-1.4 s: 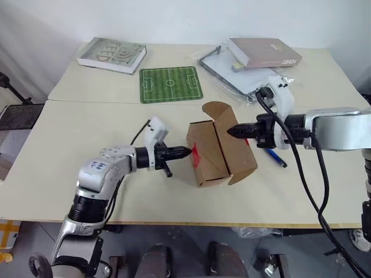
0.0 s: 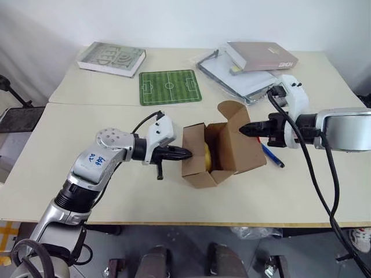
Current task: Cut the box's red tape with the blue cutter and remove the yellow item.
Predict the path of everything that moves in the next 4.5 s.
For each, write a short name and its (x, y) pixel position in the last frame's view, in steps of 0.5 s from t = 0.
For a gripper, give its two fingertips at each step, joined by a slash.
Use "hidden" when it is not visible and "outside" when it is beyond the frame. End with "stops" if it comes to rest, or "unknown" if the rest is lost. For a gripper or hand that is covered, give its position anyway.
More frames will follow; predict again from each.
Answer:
brown cardboard box: (219, 149) (216, 159) (216, 166) (218, 165) (222, 161) (222, 161) (224, 159) (224, 154) stops
yellow plush toy: (203, 158) (195, 168) (191, 174) (194, 171) (194, 171) (195, 171) (199, 165) (203, 135) (160, 109) (106, 138)
left gripper: (192, 155)/(192, 153) (181, 169)/(180, 167) (175, 176)/(174, 174) (174, 166)/(171, 161) (168, 142)/(162, 126) (205, 171)/(207, 147) (203, 170)/(206, 156) (209, 134)/(204, 124) (166, 107)/(159, 99) (119, 135)/(110, 130)
right gripper: (239, 130)/(240, 131) (240, 144)/(241, 146) (238, 153)/(240, 155) (241, 148)/(239, 153) (277, 123)/(260, 140) (272, 131)/(256, 150) (279, 133)/(261, 152) (285, 124)/(266, 143) (280, 120)/(264, 142) (272, 110)/(264, 140)

